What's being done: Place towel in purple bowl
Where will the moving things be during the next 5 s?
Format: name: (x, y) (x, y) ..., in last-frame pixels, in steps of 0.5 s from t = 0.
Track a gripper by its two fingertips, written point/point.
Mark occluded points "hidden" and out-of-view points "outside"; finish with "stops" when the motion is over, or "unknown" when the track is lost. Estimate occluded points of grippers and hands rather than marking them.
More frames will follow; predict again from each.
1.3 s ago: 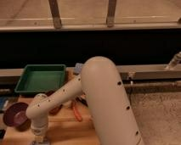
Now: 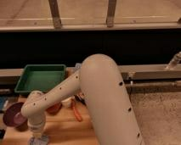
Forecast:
blue-gray patterned towel: (39, 141) (32, 130) (25, 119) (14, 112) (10, 111) (11, 112) (14, 113) (15, 115) (16, 116) (18, 116) (19, 116)
robot's right gripper: (38, 138)/(39, 137) (34, 130)/(34, 128) (24, 117)/(24, 116) (12, 107)/(12, 106) (6, 107)/(6, 105) (7, 108)/(7, 106) (13, 110)/(13, 109) (12, 113)/(12, 109) (14, 118)/(13, 105) (14, 120)/(11, 103) (14, 120)/(11, 103)

